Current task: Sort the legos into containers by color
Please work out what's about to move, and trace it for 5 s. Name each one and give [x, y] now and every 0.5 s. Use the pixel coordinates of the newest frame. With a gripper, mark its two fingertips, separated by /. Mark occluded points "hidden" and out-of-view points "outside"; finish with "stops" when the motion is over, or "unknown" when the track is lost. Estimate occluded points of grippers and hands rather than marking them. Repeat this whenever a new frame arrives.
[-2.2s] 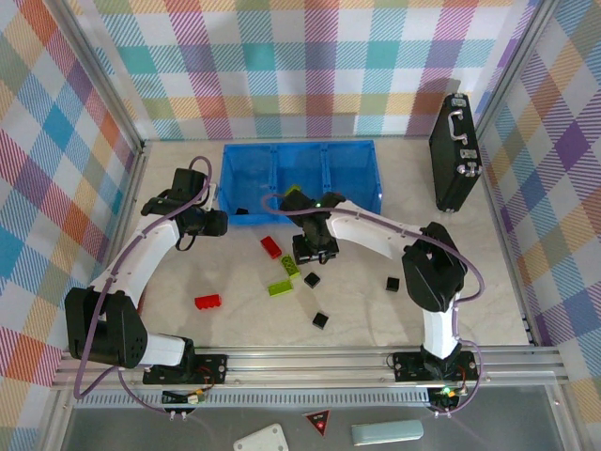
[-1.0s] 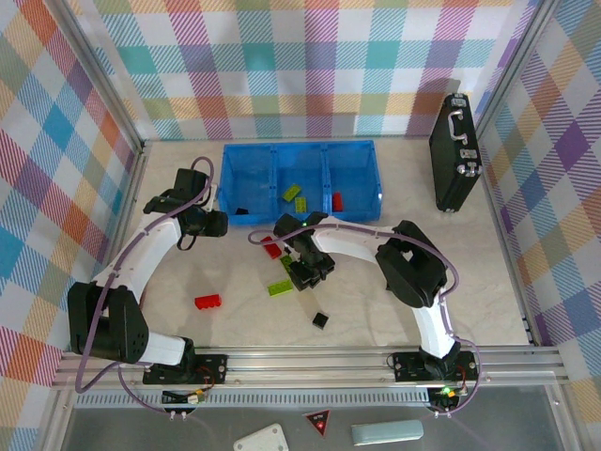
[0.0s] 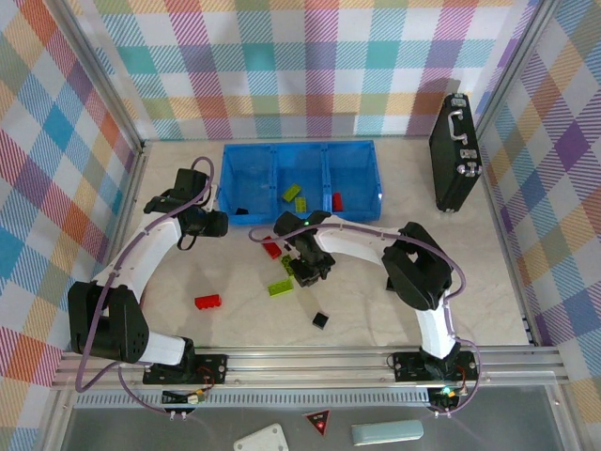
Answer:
robot's left gripper: [204, 225]/[220, 226] [202, 225]/[219, 226] [202, 224]/[219, 225] [199, 219]/[216, 219] [195, 212]/[212, 212] stops
robot's right gripper: [306, 282]/[315, 276] [288, 260]/[298, 254] [261, 233]/[271, 229] [251, 212]/[261, 210] [249, 200]/[258, 200] [248, 203]/[259, 203] [245, 202]/[259, 202] [237, 199]/[252, 198] [247, 220]/[262, 216] [276, 249]/[291, 243] [286, 267]/[302, 261]

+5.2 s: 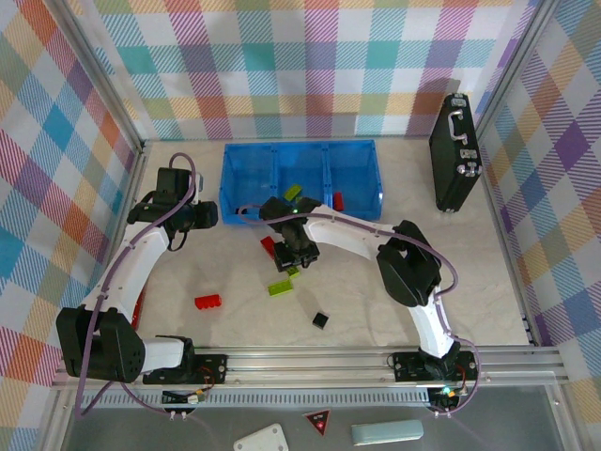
robot's right gripper: [285, 268]/[302, 262] [284, 272]/[300, 266] [284, 272]/[298, 268] [284, 272]/[297, 268] [284, 272]/[297, 268] [286, 274]/[296, 271] [286, 270]/[296, 267] [286, 252]/[296, 248] [293, 217]/[303, 214] [305, 203]/[315, 201] [305, 201]/[316, 199]

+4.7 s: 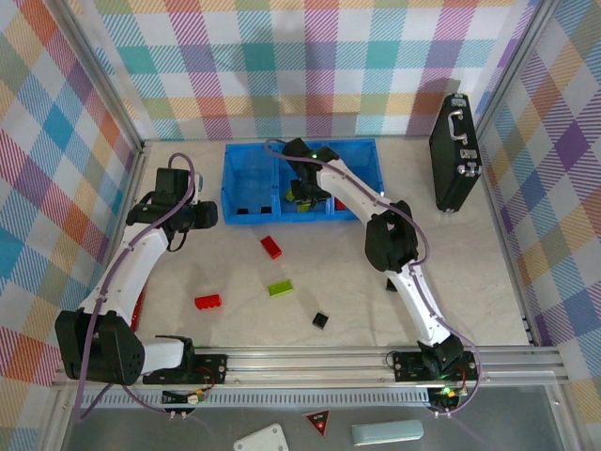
red lego brick: [208, 302] [208, 302] [208, 302] [208, 302] [208, 302] [208, 302] [208, 302] [219, 302] [224, 302] [227, 298] [235, 285]
robot's left gripper: [192, 214]/[210, 213] [192, 214]/[210, 213] [192, 214]/[210, 213] [197, 225]/[214, 223] [201, 257]/[221, 252] [192, 295]/[223, 281] [195, 298]/[226, 283] [206, 300]/[234, 288] [212, 303]/[237, 294] [216, 303]/[237, 296] [223, 286]/[244, 280]
robot's right gripper: [305, 200]/[315, 199] [305, 198]/[318, 197] [305, 197]/[319, 196] [300, 186]/[314, 185] [308, 201]/[321, 201] [314, 216]/[328, 216] [317, 219]/[331, 219] [319, 219]/[332, 219] [320, 223]/[333, 222] [320, 223]/[334, 222] [329, 225]/[342, 224]

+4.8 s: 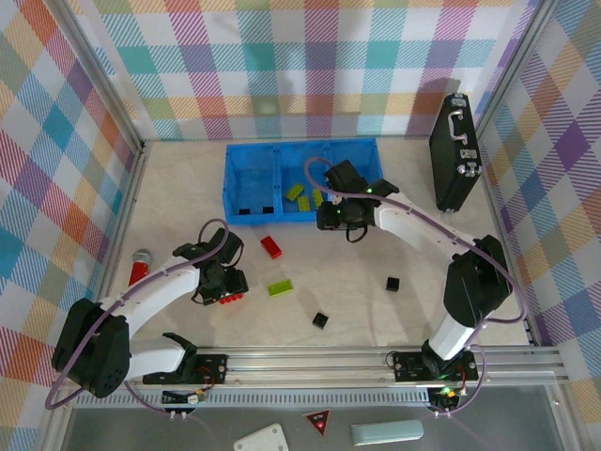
red lego brick: [230, 296] [253, 263] [270, 244] hidden hidden hidden hidden hidden [356, 197] stops
robot's left gripper: [219, 297]/[240, 290] [240, 264]/[261, 259] [288, 227]/[308, 228] [327, 200]/[340, 215] [340, 188]/[348, 207] [346, 182]/[353, 201] [348, 181]/[356, 205] [348, 179]/[360, 202] [332, 180]/[349, 201] [284, 186]/[307, 200] [238, 187]/[264, 195]
robot's right gripper: [323, 222]/[336, 222] [348, 235]/[362, 235] [385, 254]/[400, 256] [396, 258]/[411, 260] [404, 257]/[420, 260] [403, 257]/[419, 260] [402, 257]/[419, 260] [399, 255]/[415, 258] [392, 262]/[408, 265] [389, 278]/[406, 282] [384, 280]/[399, 284]

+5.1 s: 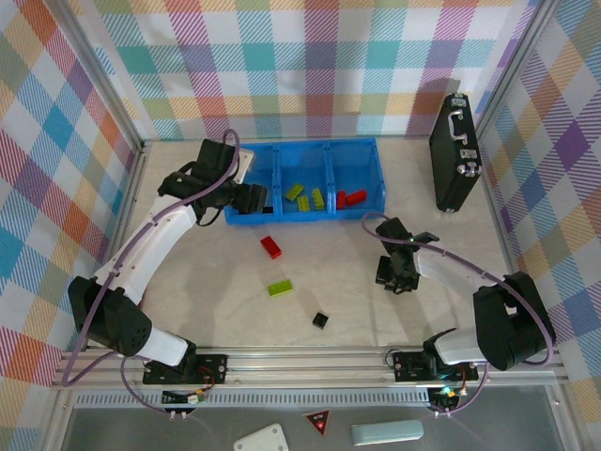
black lego brick: [391, 284] [388, 280] [386, 277] hidden hidden hidden hidden hidden hidden hidden [240, 202]
robot's left gripper: [234, 189]/[259, 196] [220, 197]/[246, 204] [218, 200]/[244, 206] [218, 201]/[243, 207] [202, 195]/[230, 201] stops
robot's right gripper: [384, 280]/[398, 284] [385, 282]/[397, 285] [373, 263]/[384, 266] [323, 243]/[333, 243] [282, 229]/[292, 229] [255, 210]/[264, 209] [238, 192]/[246, 190] [238, 196]/[247, 194] [237, 199]/[248, 196] [238, 193]/[249, 190] [256, 214]/[267, 211]

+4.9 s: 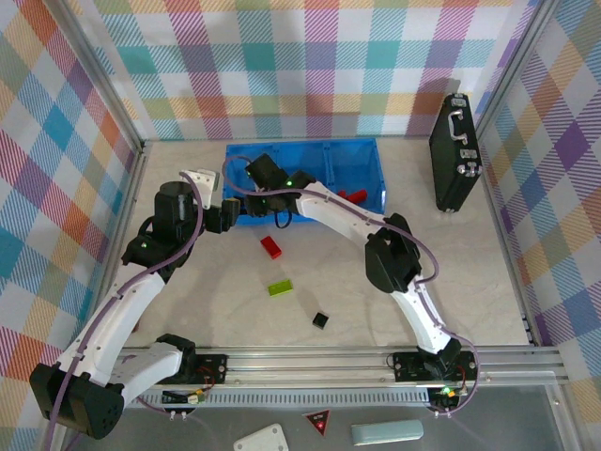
robot's right gripper: [252, 207]/[263, 204] [265, 238]/[276, 233] [265, 245]/[278, 240] [267, 252]/[280, 246] [270, 255]/[280, 250] [273, 254]/[282, 250] [289, 257]/[298, 253] [321, 250]/[331, 248] [348, 233]/[358, 232] [348, 195]/[358, 195] [346, 179]/[355, 179]

